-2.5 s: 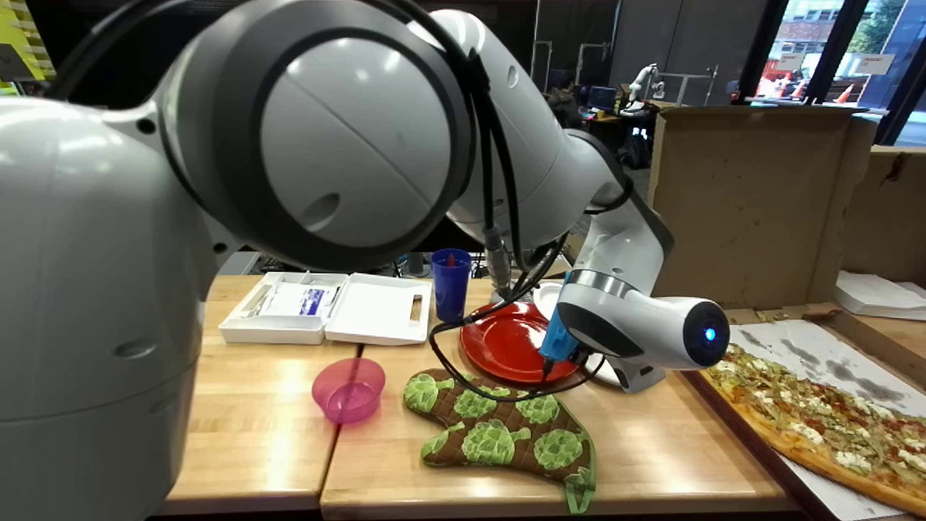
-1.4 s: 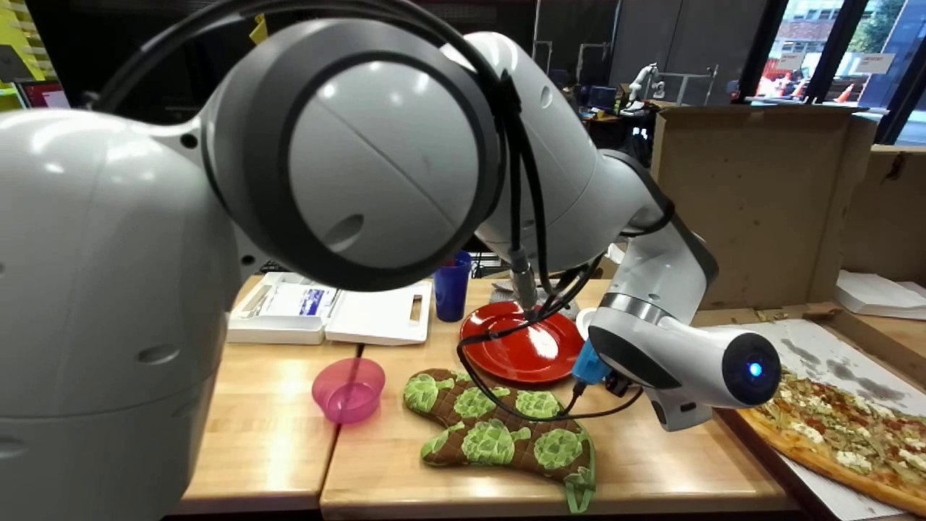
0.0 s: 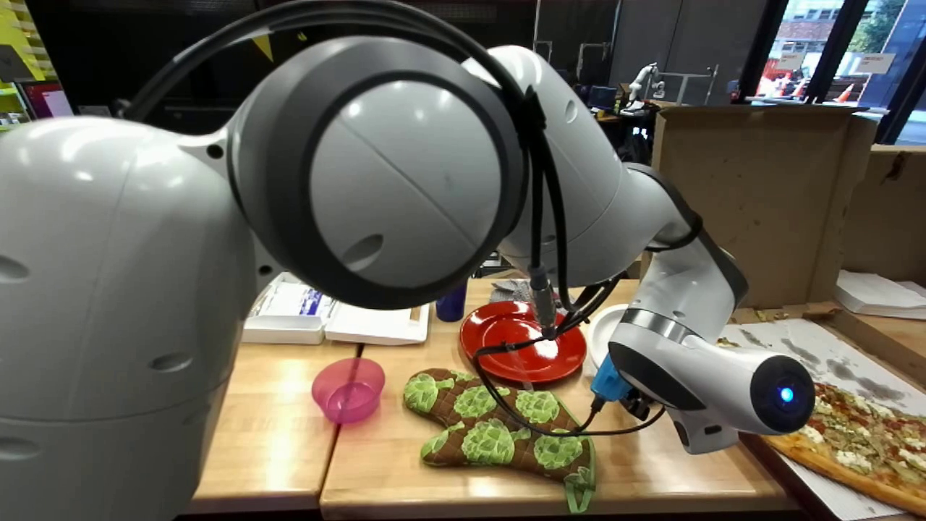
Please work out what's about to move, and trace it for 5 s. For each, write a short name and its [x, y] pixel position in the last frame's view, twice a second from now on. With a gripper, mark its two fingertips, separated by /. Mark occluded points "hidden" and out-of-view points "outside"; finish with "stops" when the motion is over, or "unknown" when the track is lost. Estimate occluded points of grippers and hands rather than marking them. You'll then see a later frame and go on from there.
small white plate: [627, 340] [627, 350] [625, 359] stops
gripper: [622, 386]/[635, 361] [625, 392]/[647, 351] [627, 374]/[649, 331] [623, 359]/[645, 315] [609, 381]/[632, 335] [584, 386]/[596, 335] [566, 365]/[568, 311] [545, 361]/[539, 309] [540, 355]/[540, 302] [538, 353]/[538, 300] [558, 355]/[547, 301]

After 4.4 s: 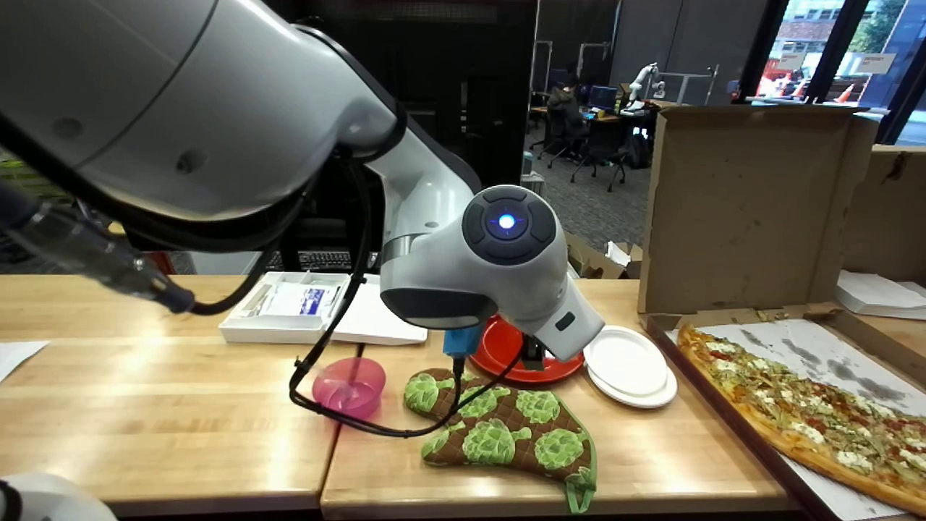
gripper: [538, 352]/[538, 299] [551, 355]/[544, 302] [566, 358]/[543, 308] [562, 360]/[524, 318] [560, 353]/[518, 313] [557, 359]/[512, 323] [564, 382]/[510, 355] [566, 397]/[506, 381] [553, 399]/[496, 387] [539, 392]/[485, 383] [541, 405]/[488, 396]

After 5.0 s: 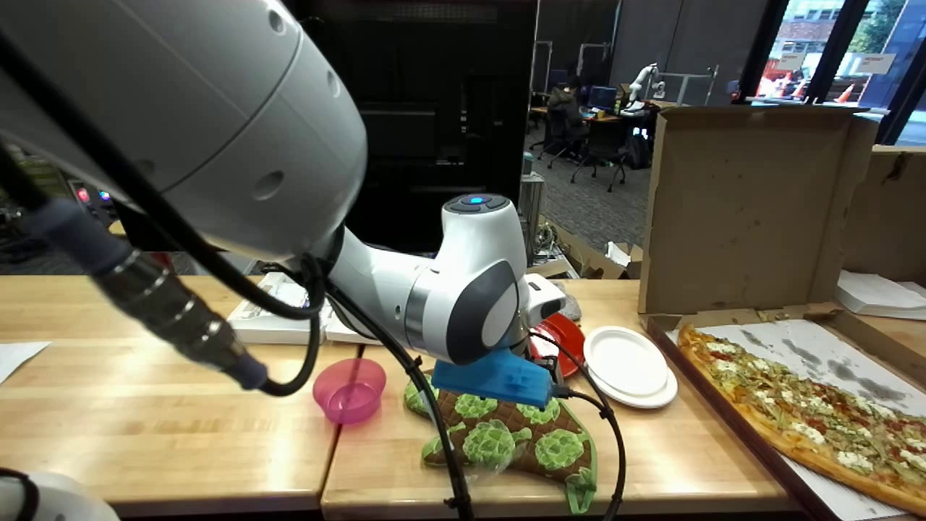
gripper: [541, 405]/[488, 396] [565, 429]/[510, 415] [583, 438]/[528, 418] [585, 439]/[530, 417] [587, 445]/[532, 421] [577, 444]/[552, 433] [577, 444]/[565, 438] [604, 451]/[562, 433] [615, 453]/[556, 429] [621, 448]/[561, 424] [604, 418]/[555, 405]

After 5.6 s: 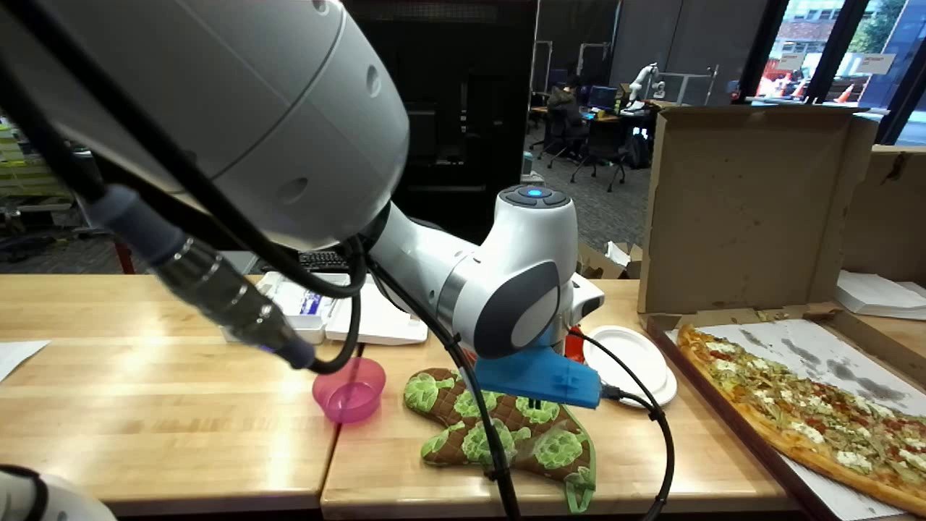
brown and green oven mitt: [505, 428] [505, 428] [505, 428] [516, 430] [530, 435] [544, 442] [558, 448] stops
gripper: [540, 405]/[534, 404] [524, 406]/[524, 406] [506, 411]/[506, 411] [510, 419]/[510, 419] [539, 430]/[538, 430] [573, 445]/[572, 445] [576, 437]/[576, 437] [575, 415]/[575, 415] [534, 392]/[533, 392] [524, 378]/[495, 376] [557, 373]/[502, 362]

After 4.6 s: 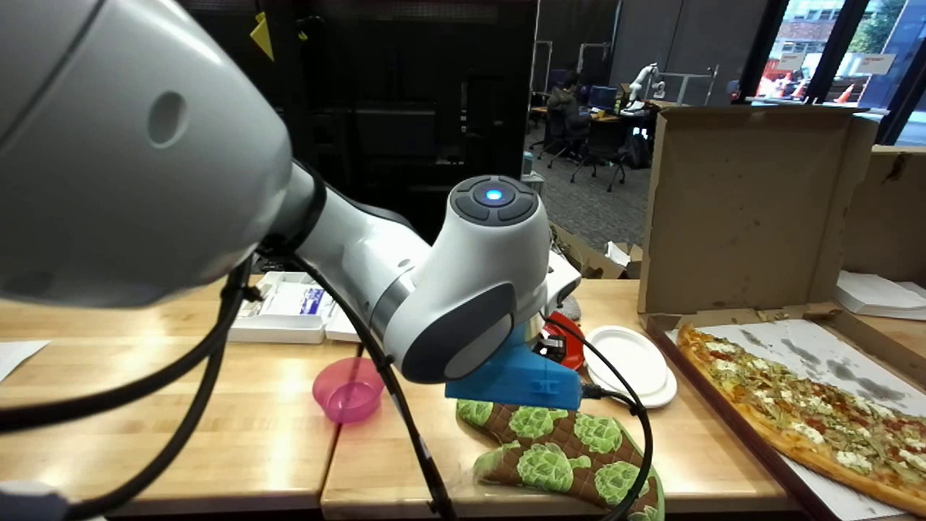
gripper: [532, 374]/[497, 371] [555, 373]/[498, 362] [547, 367]/[492, 356] [483, 360]/[430, 349] [447, 364]/[393, 355] [414, 361]/[359, 357] [393, 357]/[338, 354] [385, 369]/[333, 366] [380, 375]/[329, 372] [384, 373]/[333, 371] [395, 374]/[344, 371]

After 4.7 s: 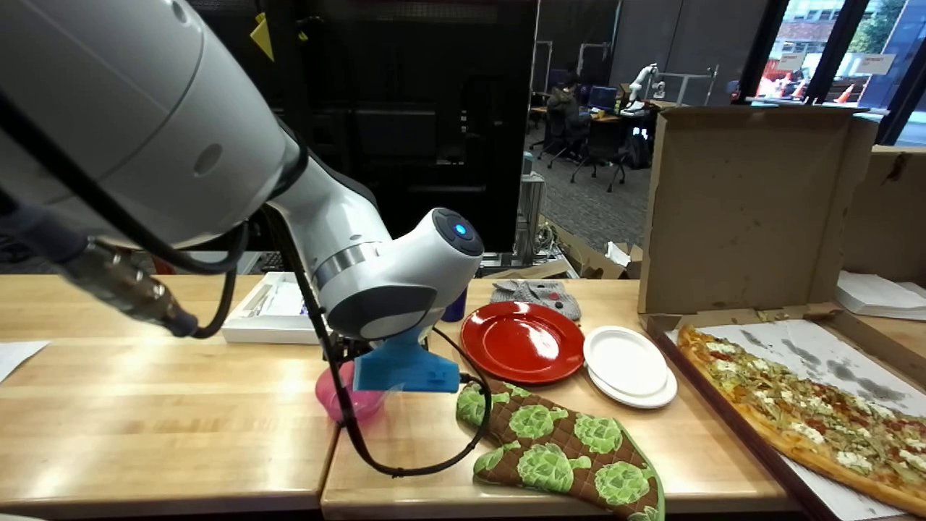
pink plastic bowl: [352, 391] [352, 391] [352, 391] [352, 391] [352, 392] [355, 386] [362, 371] [378, 351] [411, 329] [445, 316] [471, 314]
gripper: [388, 372]/[337, 369] [399, 382]/[349, 378] [405, 390]/[356, 386] [401, 392]/[370, 388] [388, 391]/[384, 391] [386, 388]/[384, 388] [395, 369]/[394, 369] [409, 350]/[407, 350] [441, 328]/[439, 328] [475, 318]/[473, 318] [502, 316]/[500, 316]

